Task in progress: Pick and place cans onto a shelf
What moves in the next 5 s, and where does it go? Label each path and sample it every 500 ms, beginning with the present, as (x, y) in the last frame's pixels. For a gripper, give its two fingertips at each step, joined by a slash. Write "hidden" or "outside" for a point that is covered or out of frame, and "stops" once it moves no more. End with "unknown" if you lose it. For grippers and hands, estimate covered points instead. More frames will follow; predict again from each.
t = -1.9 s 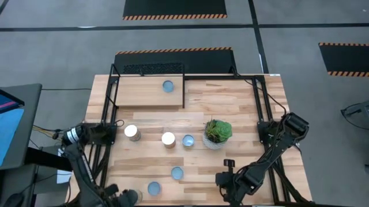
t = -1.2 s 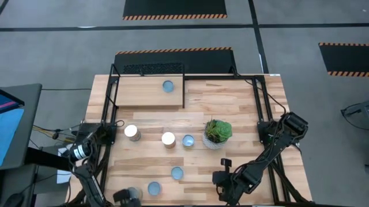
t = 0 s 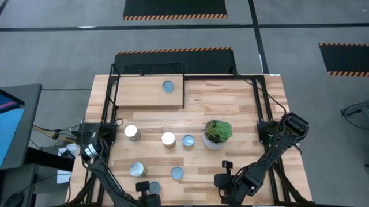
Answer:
tall can with green label: (138, 170) (138, 170) (138, 168) (138, 166) (137, 164) (136, 158) (134, 154) (134, 154) (134, 154) hidden hidden
small can with red label: (154, 189) (160, 168) (160, 168) (160, 168) (160, 168) (160, 168) (159, 166) (156, 145) (151, 120) stops
short can with bluish lid: (177, 173) (177, 173) (177, 173) (177, 173) (177, 173) (177, 173) (177, 173) (177, 173) (177, 172) (176, 164) (175, 157)
robot's left gripper: (153, 201)/(153, 201) (159, 183)/(159, 183) (160, 193)/(160, 193) (145, 174)/(145, 174) (145, 180)/(145, 180) (140, 163)/(140, 163) (165, 188)/(165, 188) (161, 169)/(161, 169) (178, 186)/(178, 186) (177, 165)/(177, 165) (149, 166)/(149, 166)
robot's right gripper: (215, 184)/(215, 183) (216, 184)/(216, 184) (217, 186)/(217, 185) (217, 187)/(217, 186) (217, 187)/(217, 186) (217, 188)/(217, 187) (217, 187)/(217, 187) (217, 188)/(217, 187) (217, 188)/(217, 187) (218, 189)/(218, 188) (209, 179)/(209, 178)

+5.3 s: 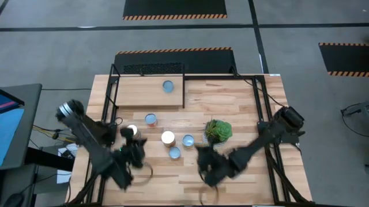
tall can with yellow and teal label: (133, 133) hidden (133, 133) (133, 133) (133, 133) (133, 133) (133, 133) (134, 133) (139, 103) (132, 80) (131, 81)
robot's left gripper: (148, 138)/(148, 138) (143, 102)/(143, 102) (150, 116)/(150, 116) (135, 119)/(136, 119) (134, 117)/(135, 117) (130, 121)/(131, 124) (129, 123)/(130, 126) (130, 125)/(130, 125) (134, 99)/(134, 99) (130, 78)/(130, 78) (125, 77)/(125, 77)
robot's right gripper: (193, 143)/(193, 142) (175, 111)/(175, 110) (182, 117)/(182, 116) (183, 113)/(183, 113) (189, 109)/(189, 108) (190, 110)/(190, 109) (190, 110)/(190, 109) (191, 110)/(191, 109) (193, 113)/(193, 112) (192, 115)/(192, 114) (193, 116)/(193, 115)

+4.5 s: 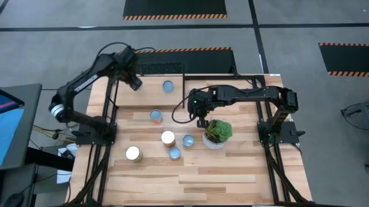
robot's left gripper: (130, 78)/(130, 78) (125, 77)/(125, 77) (122, 76)/(122, 76) (121, 73)/(122, 74) (136, 97)/(137, 98) (130, 126)/(131, 127) (131, 140)/(132, 142) (131, 146)/(132, 148) (131, 147)/(132, 149) (132, 148)/(132, 148) (133, 143)/(133, 143)
robot's right gripper: (192, 115)/(192, 114) (193, 116)/(193, 115) (193, 116)/(193, 115) (194, 118)/(194, 117) (190, 114)/(190, 114) (190, 116)/(190, 115) (190, 124)/(190, 124) (190, 129)/(190, 128) stops

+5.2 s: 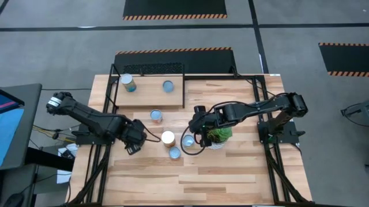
robot's left gripper: (132, 138)/(132, 138) (134, 116)/(134, 116) (127, 97)/(127, 97) (124, 90)/(124, 90) (123, 89)/(123, 89) (125, 89)/(125, 89) (125, 91)/(125, 91) (126, 91)/(126, 91) (123, 90)/(123, 90) (121, 89)/(122, 90) (128, 97)/(130, 98)

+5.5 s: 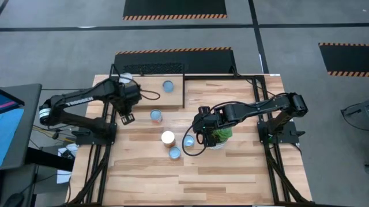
robot's left gripper: (126, 110)/(127, 112) (129, 106)/(130, 107) (126, 98)/(127, 100) (131, 98)/(132, 99) (140, 89)/(141, 91) (162, 105)/(162, 107) (166, 119)/(166, 121) (168, 125)/(168, 127) (168, 127)/(168, 129) (170, 131)/(170, 133) (169, 132)/(169, 132)
robot's right gripper: (197, 131)/(197, 131) (196, 132)/(196, 131) (196, 132)/(196, 131) (196, 132)/(196, 131) (192, 128)/(192, 127) (206, 119)/(207, 118) (223, 127)/(223, 126) (229, 138)/(230, 137) stops

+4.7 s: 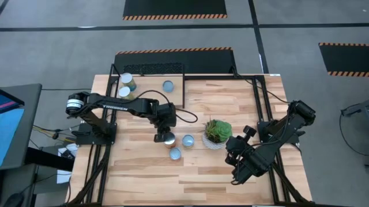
tall can with orange label: (169, 140) (168, 133) (159, 109) (148, 87) (145, 83) (144, 86) (146, 86) (146, 87) (146, 87) (145, 85) (144, 84)
robot's left gripper: (170, 131)/(169, 133) (168, 127)/(168, 127) (160, 102)/(160, 102) (148, 81)/(148, 81) (143, 76)/(143, 76) (142, 79)/(142, 79) (142, 77)/(142, 77) (149, 81)/(150, 83) (152, 86)/(153, 87) (147, 83)/(148, 85) (147, 84)/(148, 85)

